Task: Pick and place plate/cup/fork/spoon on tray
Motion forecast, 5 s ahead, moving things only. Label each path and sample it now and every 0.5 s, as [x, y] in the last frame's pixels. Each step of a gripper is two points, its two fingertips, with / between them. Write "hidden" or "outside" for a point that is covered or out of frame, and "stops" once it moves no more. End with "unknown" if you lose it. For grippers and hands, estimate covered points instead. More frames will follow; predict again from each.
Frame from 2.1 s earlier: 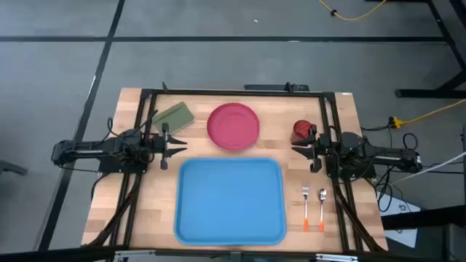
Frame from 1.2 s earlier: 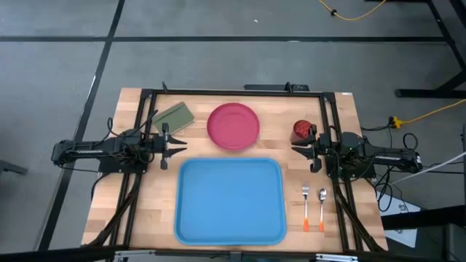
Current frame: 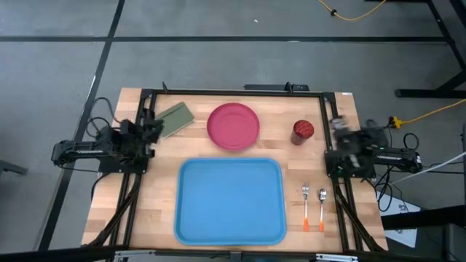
robot's left gripper: [163, 120]/[163, 124] [172, 114]/[173, 119] [190, 115]/[191, 119] [209, 122]/[210, 126] [216, 126]/[215, 130] [220, 126]/[219, 130] [218, 136]/[216, 141] [216, 138]/[214, 143] [216, 141]/[214, 146] stops
robot's right gripper: [342, 142]/[340, 137] [323, 93]/[326, 89] [290, 115]/[291, 111] [260, 130]/[260, 126] [252, 135]/[250, 132] [253, 132]/[252, 128] [253, 140]/[252, 136] [256, 142]/[254, 139] [254, 145]/[252, 142] stops

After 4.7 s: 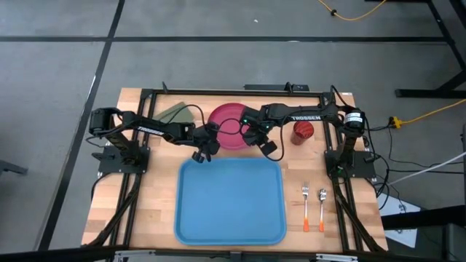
pink plate: [233, 127] [233, 127] [233, 127] [233, 127] [233, 127] [233, 127] [232, 125] [232, 121] [234, 125] [234, 146] [234, 171]
robot's left gripper: [217, 142]/[215, 147] [217, 143]/[214, 148] [217, 143]/[215, 148] [218, 143]/[215, 148] [218, 143]/[216, 147] [218, 142]/[216, 147] [218, 144]/[217, 146] [218, 141]/[218, 141] [220, 143]/[220, 143] [218, 166]/[218, 166] [221, 196]/[221, 197]
robot's right gripper: [253, 144]/[251, 141] [252, 144]/[249, 141] [250, 147]/[248, 145] [250, 146]/[248, 144] [251, 148]/[248, 146] [250, 148]/[248, 145] [249, 143]/[249, 143] [250, 139]/[250, 138] [252, 143]/[252, 143] [254, 167]/[254, 167] [256, 194]/[256, 194]

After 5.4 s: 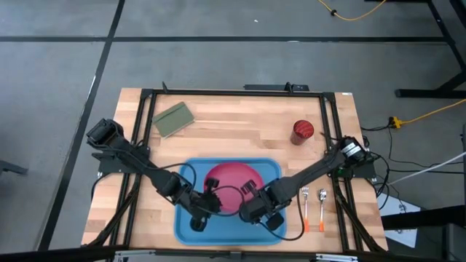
pink plate: [234, 189] [234, 200] [232, 211] stops
robot's left gripper: [222, 205]/[220, 209] [218, 215]/[216, 220] [218, 215]/[216, 219] [218, 215]/[216, 219] [219, 213]/[218, 217] [217, 214]/[215, 218] [197, 188]/[195, 192] [179, 171]/[177, 176] [173, 163]/[171, 167] [176, 162]/[175, 167] [180, 164]/[178, 168]
robot's right gripper: [255, 209]/[255, 209] [253, 223]/[253, 223] [252, 236]/[251, 234] [252, 237]/[250, 234] [257, 234]/[255, 231] [252, 229]/[250, 225] [267, 210]/[267, 206] [270, 206]/[270, 202] [278, 205]/[277, 201] [285, 192]/[285, 187] [302, 183]/[300, 178]

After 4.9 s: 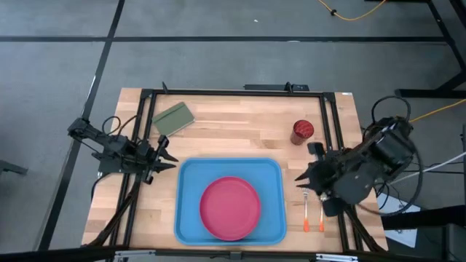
robot's right gripper: [298, 186]/[297, 181] [310, 177]/[308, 172] [317, 162]/[316, 157] [321, 161]/[320, 157] [309, 173]/[309, 168] [291, 183]/[291, 179] [314, 201]/[317, 198] [318, 209]/[321, 208] [309, 195]/[312, 194] [321, 207]/[325, 206] [320, 208]/[323, 208]

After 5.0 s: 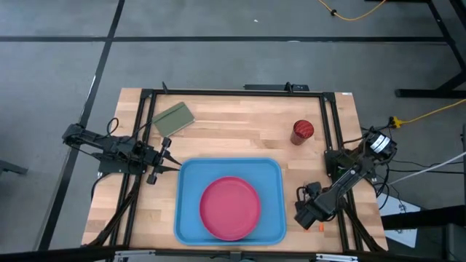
orange-handled spoon: [322, 210] [321, 210] hidden hidden hidden hidden hidden hidden [309, 209] stops
robot's right gripper: [320, 208]/[323, 208] [322, 207]/[325, 207] [318, 205]/[321, 205] [316, 204]/[319, 204] [312, 204]/[316, 204] [307, 206]/[310, 206] [299, 208]/[302, 208] [307, 208]/[311, 208] [312, 208]/[315, 209] stops

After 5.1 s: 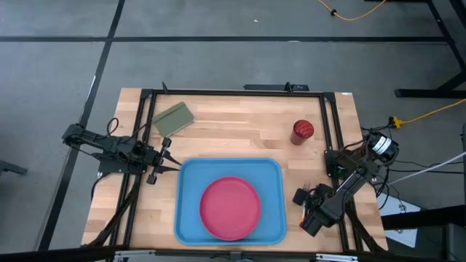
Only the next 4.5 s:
orange-handled spoon: [309, 209] [309, 209] [309, 209] [309, 209] [309, 208] hidden hidden hidden [274, 200] [273, 201]
robot's right gripper: [312, 204]/[315, 206] [311, 203]/[314, 205] [312, 204]/[315, 205] [313, 205]/[314, 205] [317, 207]/[317, 207] [306, 202]/[307, 202] [282, 191]/[283, 191] [274, 199]/[274, 199] stops

